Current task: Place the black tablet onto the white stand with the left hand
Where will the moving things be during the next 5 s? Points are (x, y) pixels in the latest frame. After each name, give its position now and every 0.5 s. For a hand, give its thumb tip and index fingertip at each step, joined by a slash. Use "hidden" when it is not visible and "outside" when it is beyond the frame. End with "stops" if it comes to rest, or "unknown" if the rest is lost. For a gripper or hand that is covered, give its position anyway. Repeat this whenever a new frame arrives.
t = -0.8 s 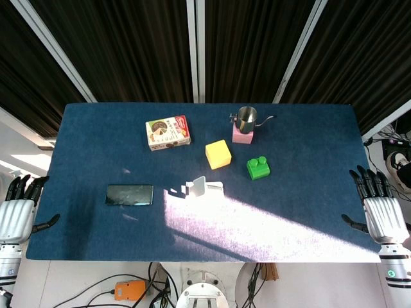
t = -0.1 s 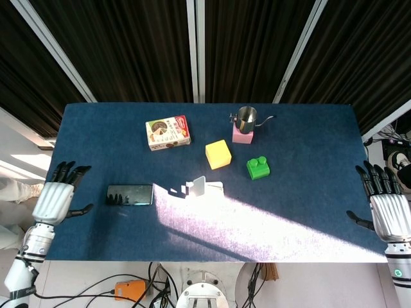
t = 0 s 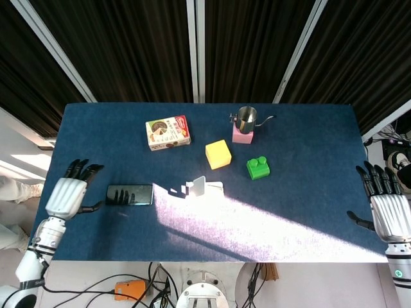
black tablet: (130, 195) (130, 195) (130, 195) (130, 194) (131, 194) (136, 189) (150, 181) (175, 177) (193, 180) (197, 181) (196, 183)
left hand: (103, 202)/(103, 166) (120, 207)/(122, 173) (133, 211)/(136, 180) (132, 209)/(137, 181) (133, 209)/(137, 180) (137, 203)/(137, 175) (150, 196)/(152, 168) (176, 193)/(179, 163) (192, 196)/(195, 167) (195, 198)/(199, 168) (197, 197)/(199, 169)
right hand: (347, 211)/(356, 166) (345, 212)/(354, 167) (344, 212)/(352, 167) (344, 212)/(353, 167) (344, 212)/(353, 167) (345, 212)/(354, 167) (347, 211)/(358, 166) (351, 213)/(362, 168) (352, 215)/(364, 170) stops

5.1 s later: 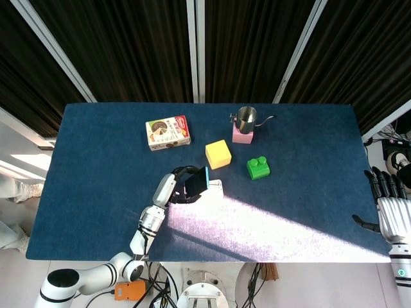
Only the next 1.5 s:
left hand: (198, 197)/(198, 169) (202, 198)/(202, 170) (200, 203)/(198, 160) (124, 199)/(117, 159)

